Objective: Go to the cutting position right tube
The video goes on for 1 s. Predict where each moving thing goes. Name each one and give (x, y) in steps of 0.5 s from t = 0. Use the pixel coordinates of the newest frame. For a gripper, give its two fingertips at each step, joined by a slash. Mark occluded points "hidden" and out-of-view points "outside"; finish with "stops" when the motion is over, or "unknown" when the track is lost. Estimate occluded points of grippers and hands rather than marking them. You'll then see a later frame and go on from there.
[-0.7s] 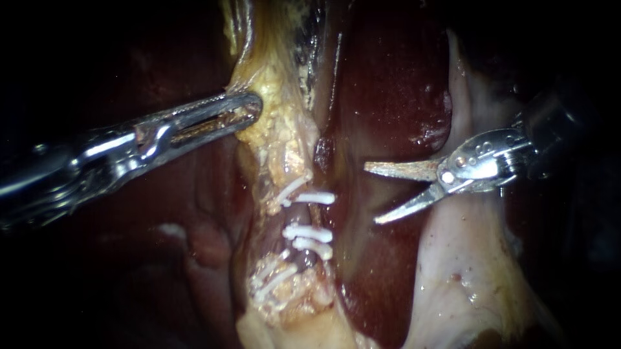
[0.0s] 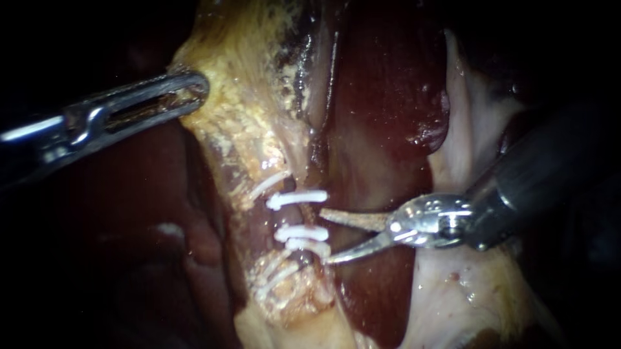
yellowish gallbladder with clipped tubes: (260, 121) (251, 121) (243, 121)
left gripper: (208, 82)/(205, 95) (191, 90)/(188, 102) (176, 91)/(173, 103)
right gripper: (320, 212)/(326, 261) (300, 219)/(304, 262) (293, 214)/(301, 255)

